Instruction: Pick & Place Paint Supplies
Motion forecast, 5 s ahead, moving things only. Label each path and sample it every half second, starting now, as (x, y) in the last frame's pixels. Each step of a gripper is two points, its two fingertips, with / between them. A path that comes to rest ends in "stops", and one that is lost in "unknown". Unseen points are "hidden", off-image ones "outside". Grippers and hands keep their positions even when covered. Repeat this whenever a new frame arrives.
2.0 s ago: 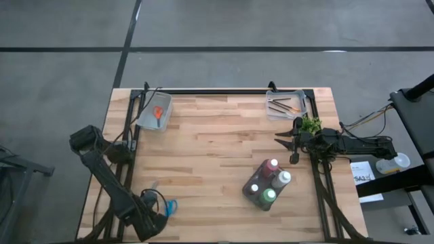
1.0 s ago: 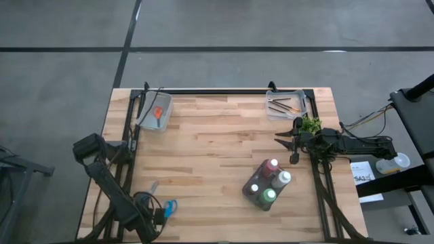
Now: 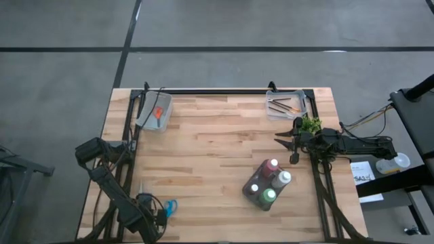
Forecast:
dark red-handled scissors: (142, 197) (142, 197) (149, 183) (157, 168) (164, 138) (161, 108) (157, 98) (156, 103) (156, 110) (157, 115) (157, 115)
robot's left gripper: (146, 216)/(147, 216) (147, 216)/(149, 217) (152, 211)/(153, 211) (162, 186)/(164, 186) (171, 154)/(172, 154) (164, 119)/(165, 119) (160, 111)/(161, 112) (159, 116)/(160, 116) (159, 119)/(160, 120) (158, 119)/(162, 120) (158, 116)/(162, 117)

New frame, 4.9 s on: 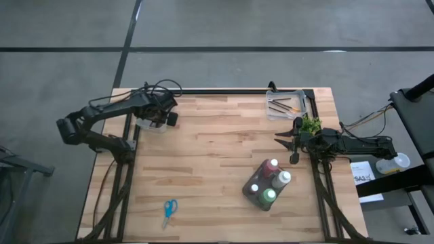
blue-handled scissors: (169, 211) (169, 211) (169, 211) (169, 211) (169, 211) (169, 211) (169, 211) (169, 211) (168, 211) (169, 209) (170, 197)
robot's left gripper: (157, 116)/(161, 118) (163, 123)/(167, 124) (165, 144)/(169, 145) (164, 169)/(169, 171) (165, 193)/(169, 196) (163, 201)/(167, 203) (163, 201)/(167, 204) (163, 202)/(167, 205) (164, 202)/(164, 203) (164, 202)/(164, 202) (165, 193)/(165, 193)

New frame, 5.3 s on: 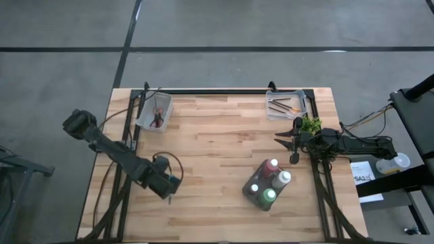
blue-handled scissors: (171, 186) (167, 152) (159, 126) (157, 114) (157, 110) (159, 113) (161, 114) stops
robot's left gripper: (165, 180)/(166, 180) (159, 149)/(160, 149) (152, 123)/(153, 124) (150, 101)/(150, 101) (150, 103)/(150, 103) (152, 107)/(152, 107) (153, 106)/(155, 107) (155, 107)/(159, 109) (160, 101)/(164, 103) (184, 109)/(187, 112) (199, 131)/(200, 135)

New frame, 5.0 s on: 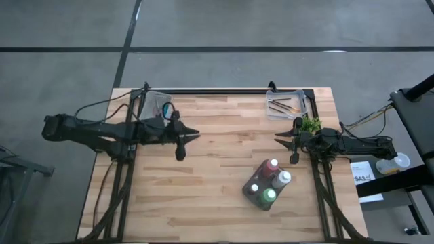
robot's left gripper: (199, 131)/(200, 135) (186, 136)/(186, 140) (174, 140)/(174, 144) (168, 143)/(168, 147) (171, 140)/(172, 143) stops

